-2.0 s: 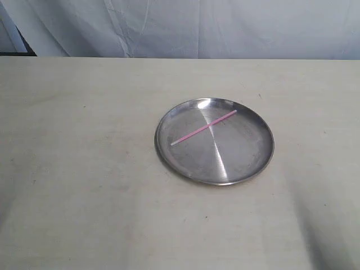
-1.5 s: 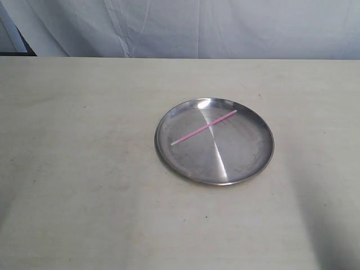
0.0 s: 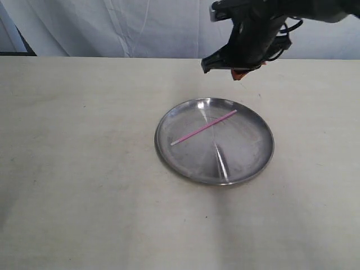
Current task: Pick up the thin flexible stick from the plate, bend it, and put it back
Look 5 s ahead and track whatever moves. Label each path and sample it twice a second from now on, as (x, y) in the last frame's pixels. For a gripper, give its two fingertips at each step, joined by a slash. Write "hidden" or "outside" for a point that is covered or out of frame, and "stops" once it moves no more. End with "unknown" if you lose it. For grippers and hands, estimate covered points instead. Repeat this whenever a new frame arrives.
thin pink glow stick: (204, 128) (204, 128) (204, 128) (204, 128) (213, 143) (214, 148) (214, 148) (221, 136) (226, 128) stops
robot's right gripper: (237, 75)/(237, 75) (217, 113)/(217, 113) (223, 119)/(223, 119) (218, 109)/(218, 109) (239, 141)/(239, 141) (226, 149)/(226, 149) (214, 147)/(227, 138) (228, 159)/(234, 154) (223, 125)/(229, 120) (227, 144)/(242, 129) (235, 145)/(236, 144)

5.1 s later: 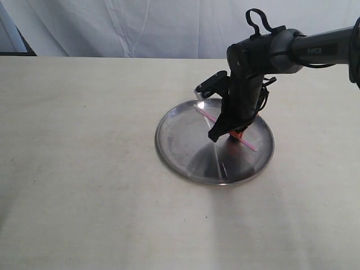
thin pink glow stick: (226, 128) (211, 143) (208, 145) (207, 144) (205, 143) (204, 143) (205, 132) (209, 119) (139, 155) (40, 167) (27, 196)
robot's left gripper: outside outside outside outside outside outside outside outside outside (3, 157)/(6, 163) (3, 156)/outside
robot's right gripper: (234, 143)/(235, 142) (230, 128)/(230, 128) (222, 149)/(232, 143) (213, 163)/(223, 155) (216, 170)/(225, 163) (220, 162)/(222, 161) (220, 145)/(221, 144) (221, 136)/(222, 135) (160, 184)/(161, 182) (79, 210)/(81, 208) (60, 219)/(62, 217)

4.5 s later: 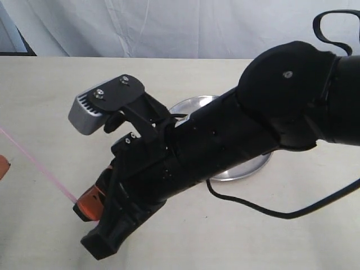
thin pink glow stick: (40, 167) (27, 196) (13, 224) (8, 224) (8, 239) (6, 236) (7, 229) (11, 223) (11, 216) (12, 235) (6, 241)
robot's left gripper: (3, 157)/(6, 163) (3, 156)/outside (7, 166)/(7, 167) (7, 165)/(7, 166) outside (14, 180)/(14, 181) (6, 167)/(6, 168) outside outside (2, 169)/(2, 170) outside
robot's right gripper: (79, 210)/(81, 208) (60, 219)/(62, 217) (33, 261)/(35, 258) (31, 236)/(31, 235) (45, 231)/(46, 229) (10, 202)/(42, 168) (2, 255)/(30, 218) (29, 248)/(33, 243) (28, 242)/(31, 237) (0, 222)/(28, 192) outside

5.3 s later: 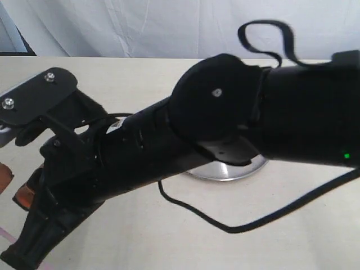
thin pink glow stick: (7, 236) (8, 235) hidden hidden hidden (10, 223) (13, 229) (14, 227) (43, 193) (135, 131) (213, 120)
robot's left gripper: (9, 173)/(9, 174) (13, 175)/(13, 176) (16, 183)/(16, 183) (12, 171)/(12, 172) (7, 164)/(6, 166) (2, 162)/(2, 162) (1, 162)/(1, 163) (6, 165)/(5, 166) outside outside outside
robot's right gripper: (19, 199)/(20, 198) (13, 235)/(49, 190) outside/(29, 209) outside/(1, 234) (1, 232)/(3, 230) (6, 255)/(7, 253) (6, 257)/(8, 255) (8, 260)/(10, 258) (18, 250)/(20, 247) (150, 117)/(152, 116) (208, 132)/(209, 131)

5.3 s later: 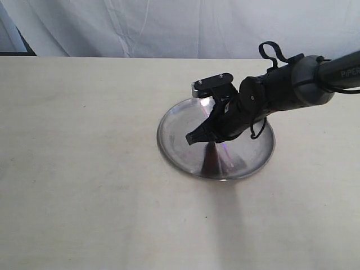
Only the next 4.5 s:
robot's right gripper: (210, 136)/(211, 136) (212, 129)/(228, 123) (228, 65)/(228, 65) (239, 44)/(239, 44) (315, 71)/(315, 71) outside outside outside stops

